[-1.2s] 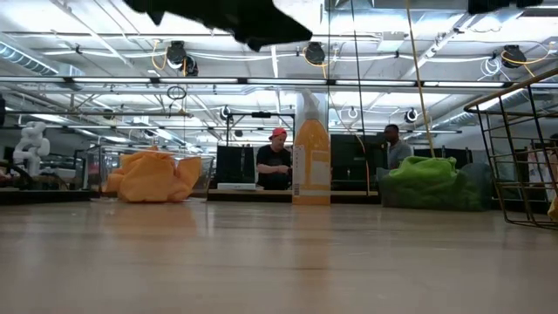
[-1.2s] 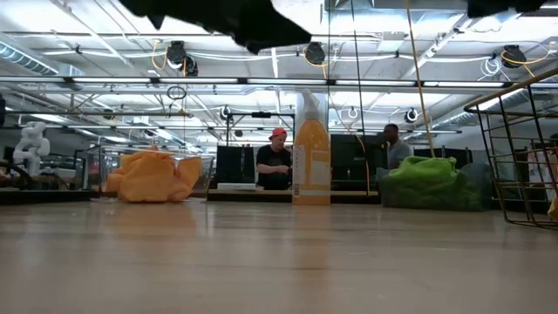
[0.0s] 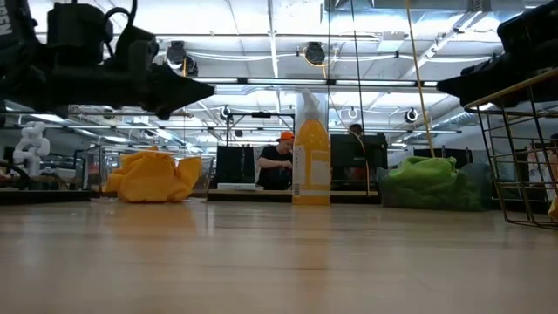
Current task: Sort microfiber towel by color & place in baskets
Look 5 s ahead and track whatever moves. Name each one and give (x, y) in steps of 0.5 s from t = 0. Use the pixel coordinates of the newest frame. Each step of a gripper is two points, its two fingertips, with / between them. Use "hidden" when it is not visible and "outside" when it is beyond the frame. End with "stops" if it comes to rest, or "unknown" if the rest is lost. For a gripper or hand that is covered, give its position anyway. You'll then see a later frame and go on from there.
robot's left gripper: (215, 89)/(215, 89) (198, 93)/(198, 93) (192, 86)/(192, 85) (180, 84)/(180, 84) (172, 82)/(171, 82) (158, 78)/(158, 78) (144, 80)/(144, 79) (140, 77)/(139, 76) (134, 72)/(134, 72) stops
robot's right gripper: (437, 87)/(437, 87) (440, 98)/(440, 98) (442, 90)/(442, 90) (451, 71)/(451, 71) (449, 75)/(449, 75) (439, 83)/(439, 83) stops

